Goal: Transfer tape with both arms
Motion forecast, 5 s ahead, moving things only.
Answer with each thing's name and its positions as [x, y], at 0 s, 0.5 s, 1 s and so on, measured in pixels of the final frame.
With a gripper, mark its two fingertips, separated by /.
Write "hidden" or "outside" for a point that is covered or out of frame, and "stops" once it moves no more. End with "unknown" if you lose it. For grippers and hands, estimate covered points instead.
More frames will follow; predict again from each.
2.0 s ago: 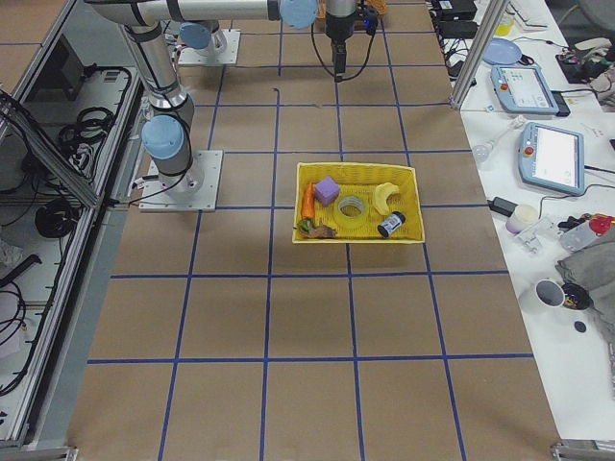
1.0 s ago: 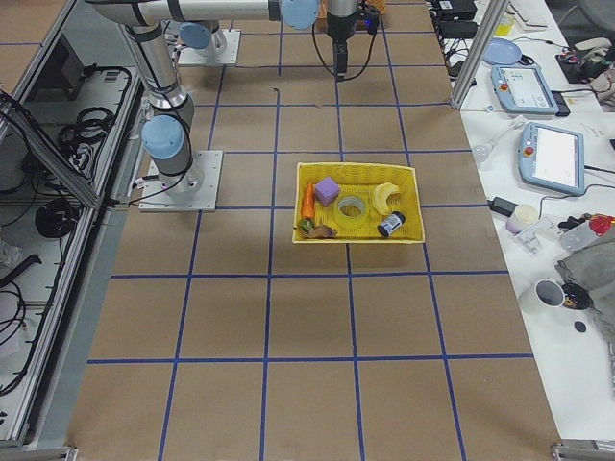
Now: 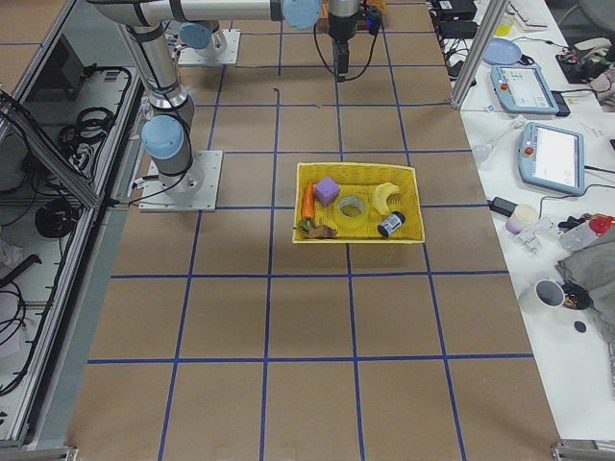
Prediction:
yellow tape roll: [352, 210] [352, 210] [352, 210] [352, 210] [352, 210] [352, 210] [352, 210] [356, 203] [367, 179] [367, 126] [362, 110]
robot's right gripper: [338, 63]/[341, 81] [339, 64]/[341, 82] [341, 72]/[345, 91] [354, 121]/[367, 141] [363, 179]/[378, 199] [359, 206]/[371, 226] [351, 216]/[356, 224] [361, 213]/[364, 218] [382, 181]/[385, 185] [380, 129]/[383, 133] [362, 102]/[363, 106]

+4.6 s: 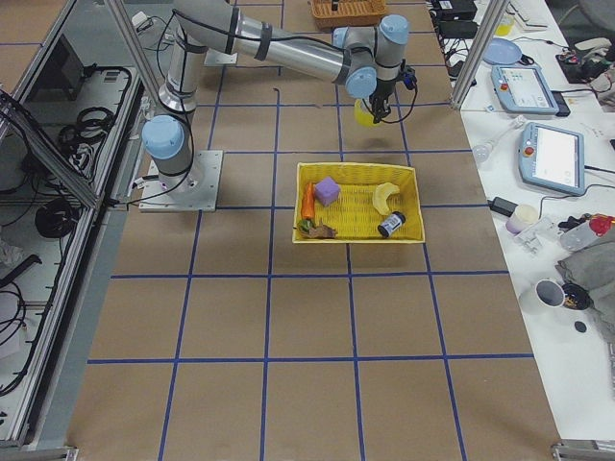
yellow tape roll: [367, 112] [361, 109] [354, 105] [347, 101] [347, 101] [347, 101] [347, 101] [347, 101] [347, 101] [348, 98] [350, 87]
robot's left gripper: outside/[335, 10] [334, 0]/[335, 11] [334, 1]/[335, 12] [332, 4]/[333, 15] [331, 6]/[333, 17] [334, 23]/[337, 35] [347, 49]/[351, 61] [352, 71]/[356, 83] [346, 85]/[349, 97] [341, 92]/[344, 100] [348, 86]/[348, 89]
robot's right gripper: [375, 119]/[377, 123] [359, 101]/[359, 104] [349, 104]/[350, 107] [349, 97]/[352, 108] [356, 72]/[359, 88] [338, 58]/[341, 75] stops

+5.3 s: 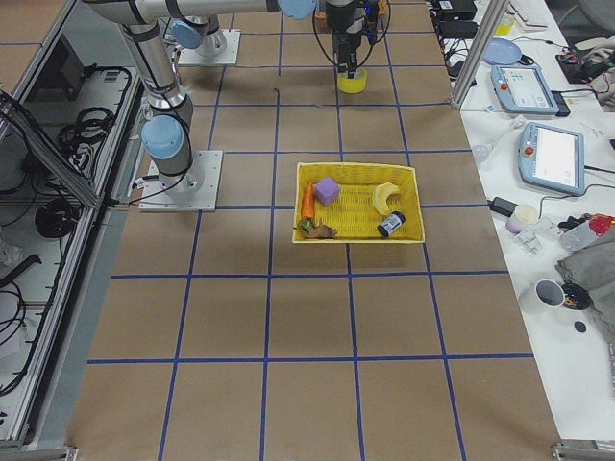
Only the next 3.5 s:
yellow tape roll: [352, 80] [353, 46] [355, 23] hidden hidden hidden hidden hidden
robot's left gripper: [353, 66]/[354, 68] [357, 28]/[357, 31] [350, 3]/[349, 6] outside outside/[343, 1] outside outside outside/[341, 2]

